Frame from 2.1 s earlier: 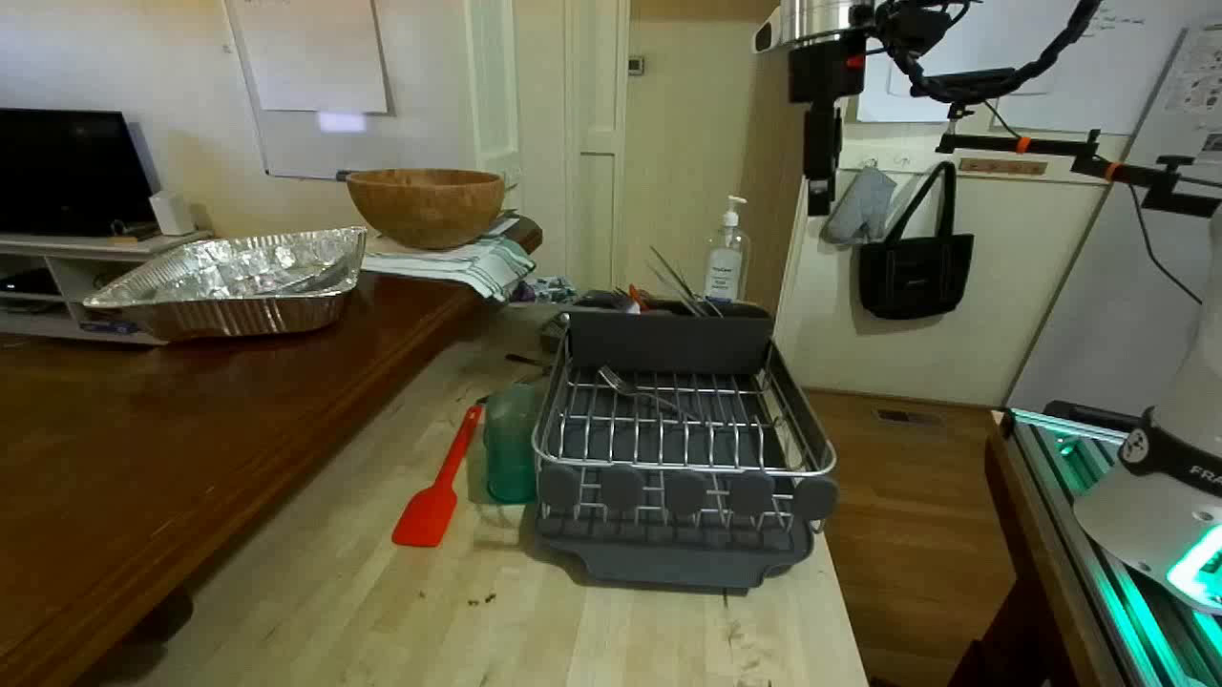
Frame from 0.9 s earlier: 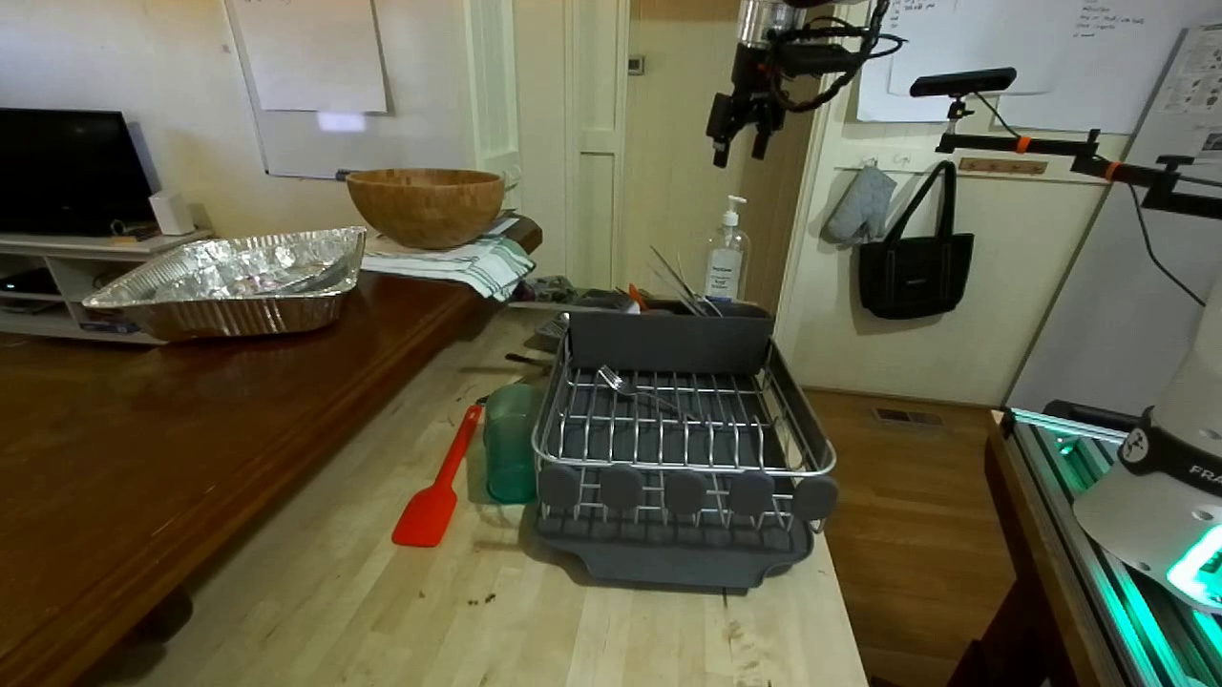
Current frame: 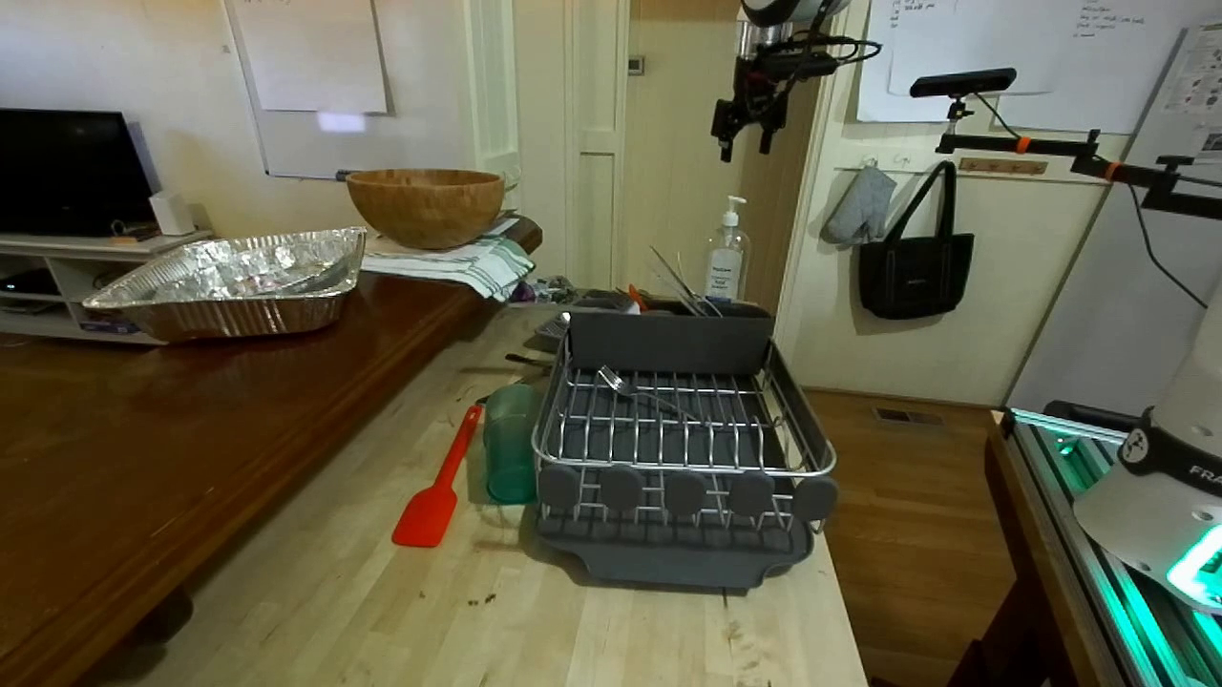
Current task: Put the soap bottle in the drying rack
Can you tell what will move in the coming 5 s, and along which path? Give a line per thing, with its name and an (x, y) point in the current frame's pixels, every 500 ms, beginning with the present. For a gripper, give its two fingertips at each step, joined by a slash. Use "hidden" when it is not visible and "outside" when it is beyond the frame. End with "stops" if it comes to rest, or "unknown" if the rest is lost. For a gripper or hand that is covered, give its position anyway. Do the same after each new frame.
gripper: (763, 152)/(728, 160) (778, 178)/(745, 185) (761, 202)/(728, 206) (753, 207)/(720, 211) (745, 215)/(715, 216) (736, 223)/(709, 224) (721, 223)/(712, 223) (734, 211)/(714, 213) (750, 203)/(720, 210) (749, 209)/(719, 218) (760, 208)/(729, 217)

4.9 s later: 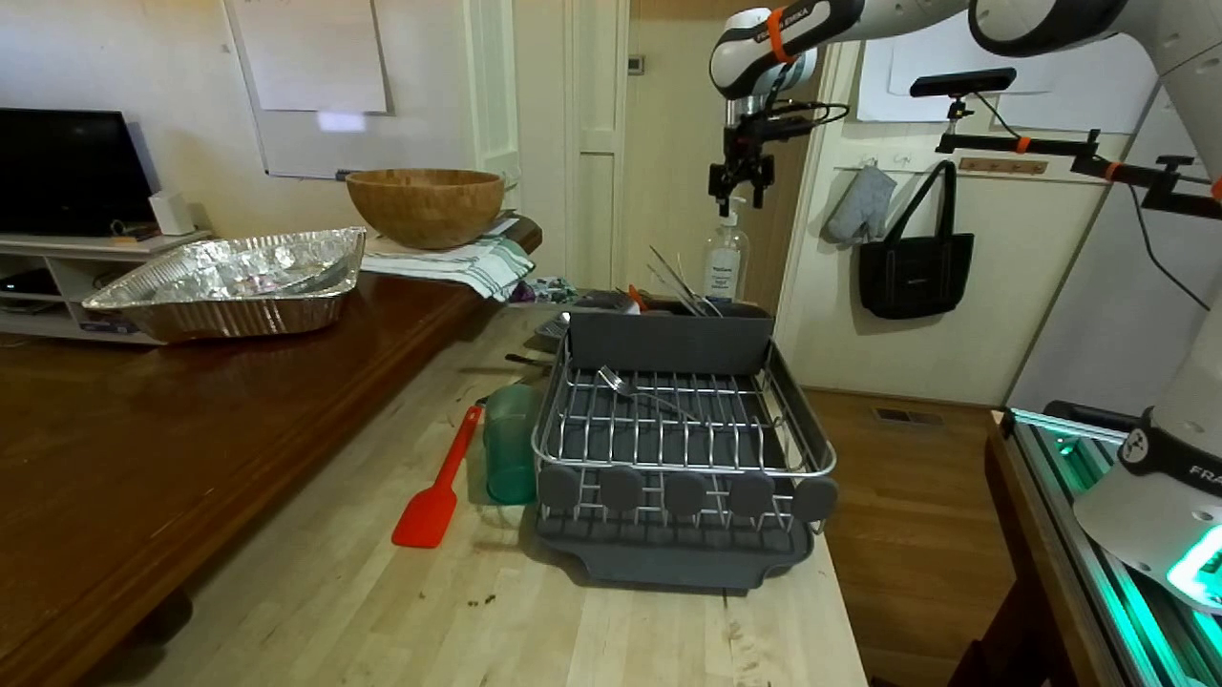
clear pump soap bottle: (724, 261) (724, 261) (724, 261) (724, 261) (724, 261) (724, 261) (724, 261) (720, 258) (722, 242) (745, 199) (745, 149)
gripper: (757, 207)/(727, 216) (763, 215)/(731, 223) (754, 225)/(723, 230) (749, 223)/(716, 226) (748, 221)/(715, 225) (746, 220)/(713, 224) (740, 226)/(715, 228) (730, 225)/(717, 226) (732, 208)/(719, 209) (756, 154)/(743, 154) (755, 98)/(742, 98)

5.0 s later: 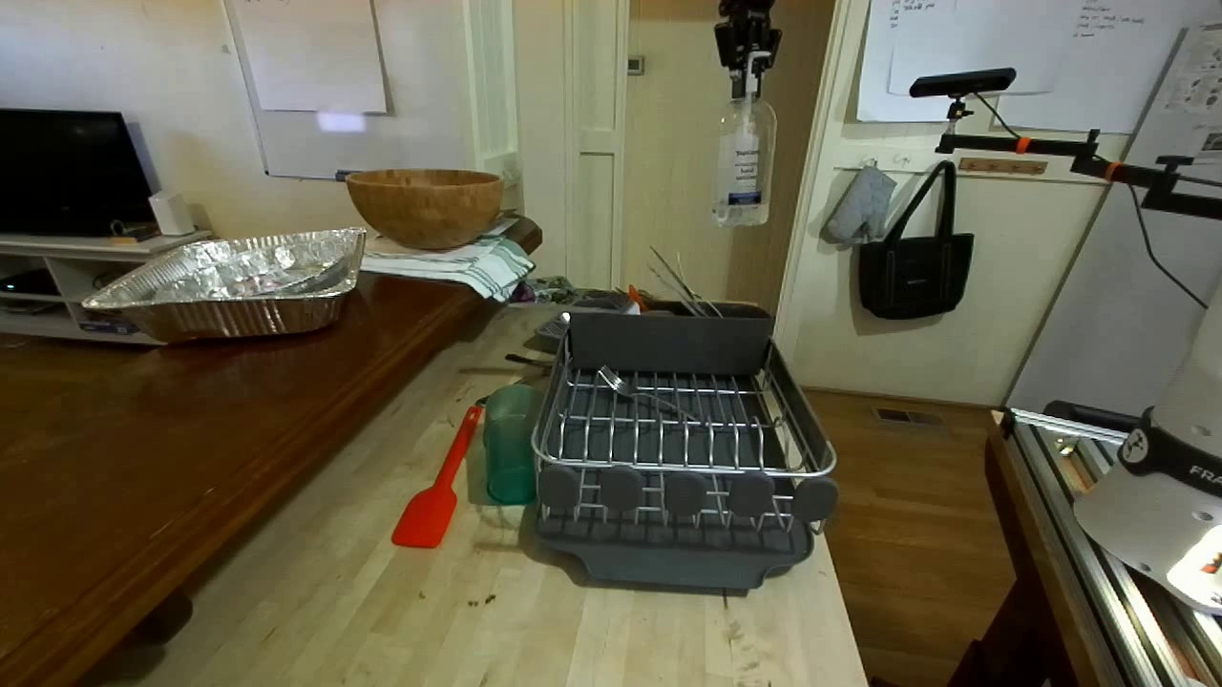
clear pump soap bottle: (745, 149) (739, 132) (740, 135) (731, 129) (724, 124) (715, 160) (701, 237) (693, 285) (690, 308) (672, 320) (653, 334)
gripper: (755, 98)/(742, 98) (751, 77)/(739, 76) (752, 80)/(740, 79) (740, 69)/(734, 68) (732, 42)/(736, 37) (713, 72)/(731, 66) (691, 142)/(716, 138) (671, 215)/(701, 211) (666, 225)/(697, 220) (639, 237)/(673, 234) (632, 258)/(667, 253)

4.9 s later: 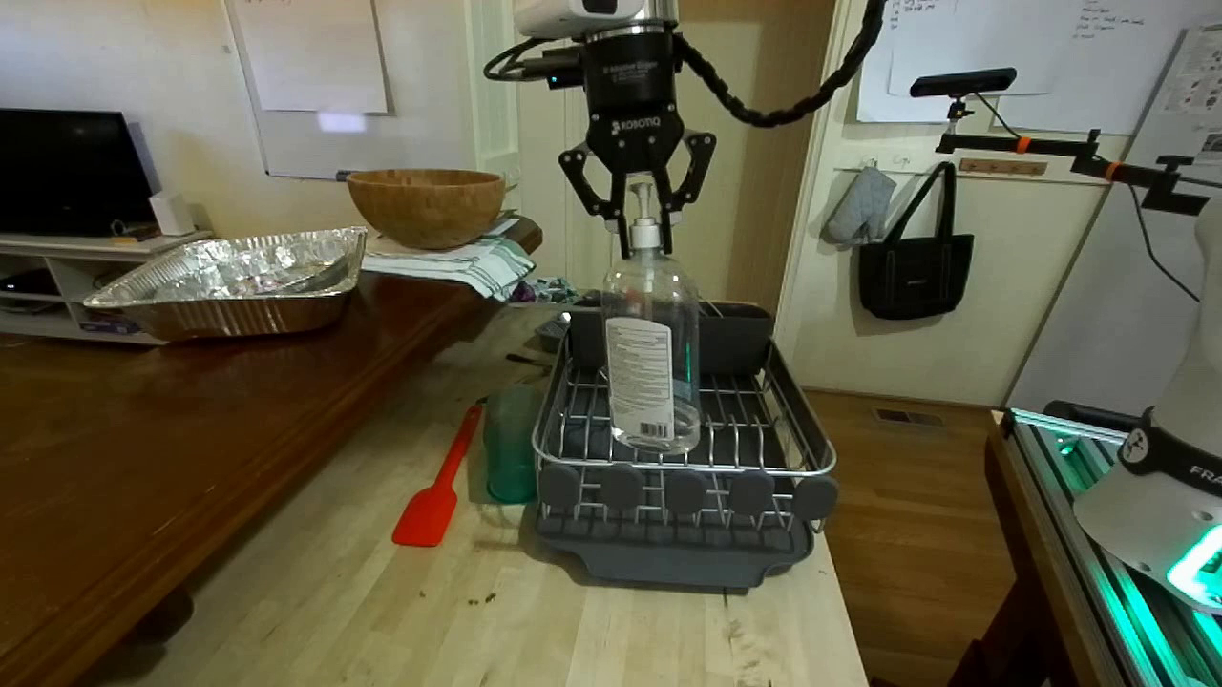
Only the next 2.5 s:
clear pump soap bottle: (651, 332) (664, 349) (661, 374) (646, 389) (659, 389) (659, 389)
gripper: (630, 256)/(665, 251) (646, 276)/(676, 268) (645, 307)/(671, 295) (626, 322)/(661, 308) (621, 247)/(709, 226) (627, 106)/(725, 105)

